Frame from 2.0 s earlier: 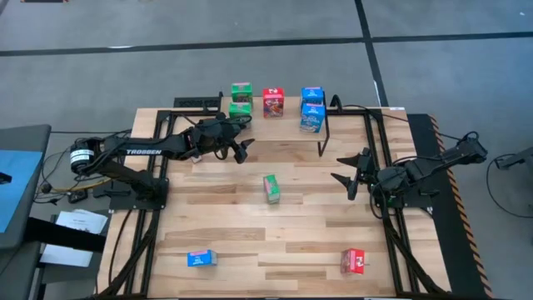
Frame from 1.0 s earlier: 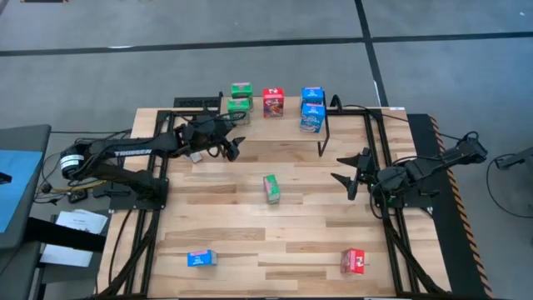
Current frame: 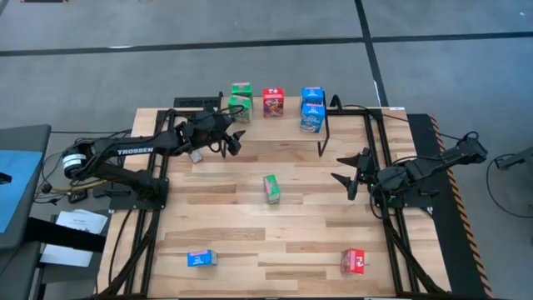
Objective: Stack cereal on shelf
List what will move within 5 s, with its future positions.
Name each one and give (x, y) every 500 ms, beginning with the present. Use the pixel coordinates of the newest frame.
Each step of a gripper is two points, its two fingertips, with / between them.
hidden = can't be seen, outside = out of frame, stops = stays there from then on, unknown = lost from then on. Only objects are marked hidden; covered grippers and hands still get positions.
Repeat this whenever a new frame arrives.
robot's left gripper: (237, 120)/(245, 131) (244, 122)/(251, 134) (242, 118)/(250, 130) (249, 127)/(257, 139) (247, 122)/(257, 134) (247, 118)/(256, 129) (251, 119)/(259, 131) (242, 122)/(250, 136) (227, 138)/(233, 153) (213, 154)/(216, 169) (209, 150)/(215, 165)

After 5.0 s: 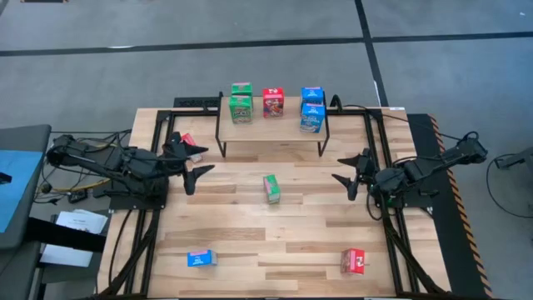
robot's right gripper: (331, 174)/(338, 160) (331, 177)/(337, 163) (330, 180)/(337, 163) (329, 180)/(334, 170) (337, 167)/(333, 160) (351, 163)/(341, 151) (334, 169)/(336, 164) (328, 214)/(342, 217) (338, 244)/(357, 247) (345, 258)/(366, 260) (349, 266)/(370, 266)

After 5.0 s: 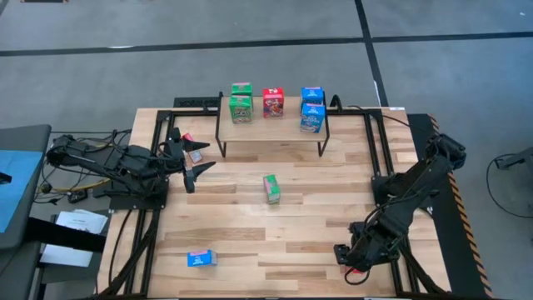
red cereal box: (352, 262) (352, 262) (352, 262) (346, 258) (314, 247) (268, 227) (246, 176) (250, 121) (259, 102) (264, 107) (265, 126)
robot's left gripper: (210, 144)/(216, 161) (210, 144)/(216, 161) (210, 144)/(216, 161) (211, 145)/(216, 162) (207, 136)/(215, 152) (207, 136)/(215, 153) (207, 136)/(215, 153) (207, 136)/(215, 153) (207, 136)/(215, 153) (207, 135)/(215, 153) (203, 124)/(216, 143)
robot's right gripper: (349, 266)/(370, 266) (347, 266)/(367, 265) (350, 266)/(364, 265) (347, 264)/(359, 262) (319, 250)/(330, 247) (278, 229)/(283, 227) (262, 180)/(260, 177) (263, 126)/(261, 118) (277, 101)/(278, 93) (280, 116)/(281, 107) (280, 132)/(281, 123)

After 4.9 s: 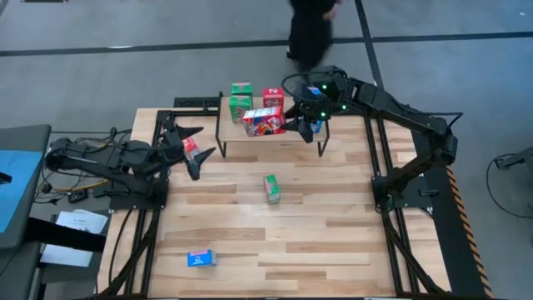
red cereal box: (264, 122) (268, 144) (269, 162) (271, 172) (273, 176) (271, 174) (270, 173) (272, 180) (271, 182) stops
robot's left gripper: (204, 128)/(215, 147) (204, 121)/(217, 138) (228, 142)/(236, 160) (248, 155)/(253, 174) (257, 164)/(258, 182) (258, 168)/(257, 188) (258, 169)/(257, 187) (258, 171)/(256, 185) (259, 169)/(256, 183) (267, 175)/(264, 188) (274, 176)/(270, 189)
robot's right gripper: (279, 129)/(280, 119) (283, 147)/(283, 137) (285, 164)/(283, 154) (287, 174)/(285, 163) (289, 178)/(286, 167) (286, 176)/(284, 165) (286, 176)/(284, 165) (287, 180)/(285, 169) (286, 184)/(284, 173) stops

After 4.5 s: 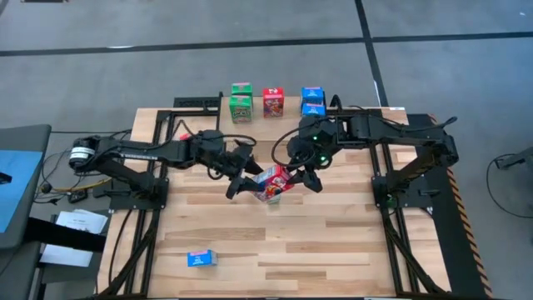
red cereal box: (272, 183) (272, 185) (273, 186) (273, 187) (273, 186) (272, 186) (271, 186) (271, 186) (271, 185) (271, 185) (266, 174)

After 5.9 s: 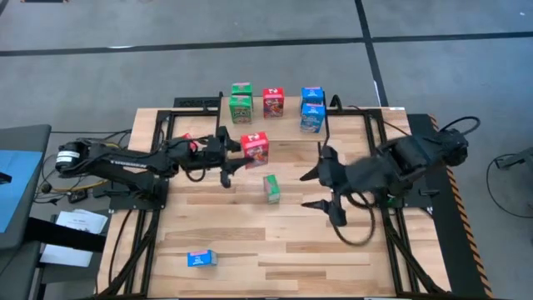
red cereal box: (255, 150) (266, 140) (269, 128) (270, 124) (271, 122) (272, 120) (272, 122) stops
robot's left gripper: (252, 149)/(253, 159) (263, 136)/(265, 146) (269, 127)/(272, 135) (267, 124)/(271, 133) (264, 121)/(269, 129) (268, 119)/(273, 127) (268, 121)/(273, 129) (268, 122)/(273, 130) (268, 124)/(274, 134) (265, 121)/(272, 132) (260, 123)/(268, 134)
robot's right gripper: (302, 205)/(301, 179) (307, 195)/(316, 171) (305, 200)/(313, 176) (304, 200)/(313, 176) (304, 200)/(313, 176) (305, 201)/(313, 177) stops

